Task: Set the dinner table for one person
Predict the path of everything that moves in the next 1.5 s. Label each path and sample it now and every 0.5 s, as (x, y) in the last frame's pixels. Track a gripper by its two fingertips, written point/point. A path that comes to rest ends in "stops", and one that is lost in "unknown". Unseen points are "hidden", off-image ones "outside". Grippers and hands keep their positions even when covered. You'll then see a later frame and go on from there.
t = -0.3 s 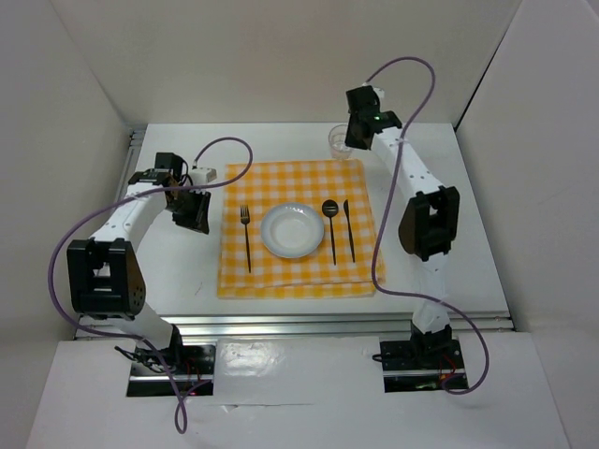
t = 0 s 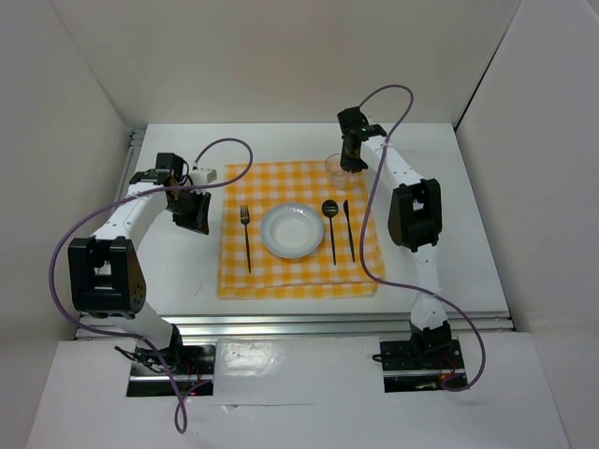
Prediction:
robot's left gripper: (202, 231)/(208, 232) (200, 229)/(206, 230) (154, 249)/(160, 250) (116, 253)/(136, 256)
robot's right gripper: (350, 172)/(351, 172) (342, 160)/(365, 164) (408, 190)/(437, 208) (397, 216)/(426, 233)

